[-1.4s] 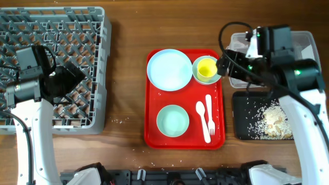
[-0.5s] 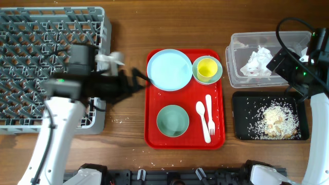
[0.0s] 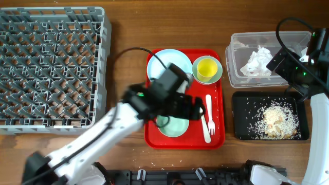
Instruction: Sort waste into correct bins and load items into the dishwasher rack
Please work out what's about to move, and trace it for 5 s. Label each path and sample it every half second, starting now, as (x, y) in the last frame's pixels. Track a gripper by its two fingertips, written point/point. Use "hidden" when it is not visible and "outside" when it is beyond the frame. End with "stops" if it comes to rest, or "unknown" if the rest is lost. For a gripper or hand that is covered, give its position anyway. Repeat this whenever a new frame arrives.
mint green bowl: (173, 121) (174, 122) (176, 124) (166, 114) (138, 85) (110, 57) (78, 22) (51, 23) (40, 31) (41, 28) (44, 35)
robot's left gripper: (181, 108)/(204, 111) (185, 123)/(198, 123) (189, 128)/(197, 128) (192, 127)/(192, 127) (182, 112)/(182, 112) (135, 54)/(136, 54) (83, 4)/(83, 4) (55, 15)/(55, 15) (47, 22)/(47, 22) (45, 19)/(45, 19) (47, 29)/(47, 28)

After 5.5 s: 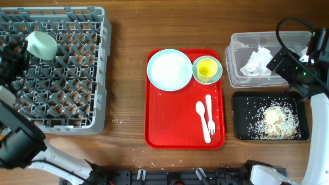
mint green bowl: (42, 45) (42, 47) (42, 49) (42, 50) (42, 54) hidden (42, 54) stops
light blue plate: (170, 70) (170, 70) (170, 70) (170, 70) (170, 70) (170, 70) (170, 70) (170, 70) (170, 74) (171, 93) (170, 101)
robot's left gripper: (28, 50)/(26, 42) (11, 51)/(11, 51) (43, 35)/(43, 35) (39, 46)/(39, 46) (24, 47)/(27, 45) (116, 61)/(130, 50) (168, 81)/(183, 84) (164, 81)/(177, 84) (168, 88)/(168, 88) (165, 117)/(165, 117) (170, 113)/(192, 119)

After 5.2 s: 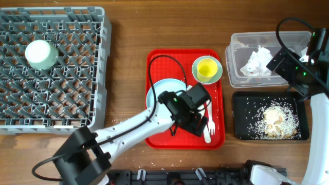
light blue plate: (169, 100) (168, 100) (168, 100) (168, 100) (143, 74) (117, 47) (97, 27) (97, 33) (97, 38) stops
robot's left gripper: (178, 116)/(201, 127) (185, 113)/(194, 118) (185, 112)/(194, 117) (189, 113)/(189, 113) (192, 101)/(192, 101) (131, 36)/(131, 36) (94, 23)/(94, 23) (86, 28)/(90, 25) (59, 45)/(61, 37) (156, 88)/(165, 87) (189, 106)/(205, 104)

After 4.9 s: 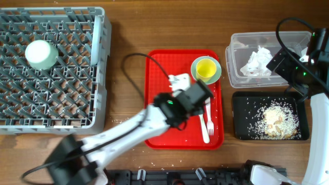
white plastic spoon: (202, 122) (202, 122) (202, 122) (202, 122) (197, 124) (191, 123) (182, 124) (149, 112) (106, 99) (81, 91) (91, 94)
robot's left gripper: (182, 103)/(198, 100) (190, 111)/(204, 109) (194, 115)/(207, 114) (190, 115)/(201, 114) (192, 118)/(197, 118) (190, 118)/(192, 117) (184, 120)/(184, 120) (131, 88)/(131, 88) (75, 77)/(76, 77) (84, 84)/(84, 84) (79, 84)/(91, 85)

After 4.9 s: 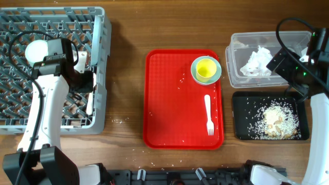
robot's left gripper: (80, 84)/(90, 85) (85, 85)/(96, 84) (141, 85)/(147, 89) (194, 91)/(216, 104) (193, 98)/(219, 98) (202, 109)/(217, 109) (199, 109)/(215, 111) (193, 110)/(208, 112) (196, 114)/(204, 115) (196, 121)/(205, 122) (199, 123)/(204, 124)

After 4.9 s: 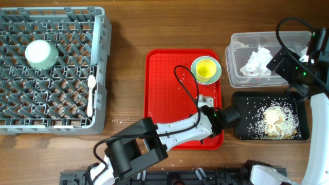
white plastic fork: hidden (202, 126) (178, 120) (132, 104) (80, 84) (74, 86) (80, 93) (80, 92) hidden hidden hidden
robot's left gripper: (198, 123)/(205, 124) (200, 124)/(202, 124) (187, 126)/(188, 126) (117, 87)/(117, 87) (65, 73)/(66, 73) (84, 79)/(84, 79) (82, 90)/(82, 90) (75, 88)/(94, 88) (72, 87)/(97, 85) (115, 80)/(127, 75) (177, 82)/(194, 86)

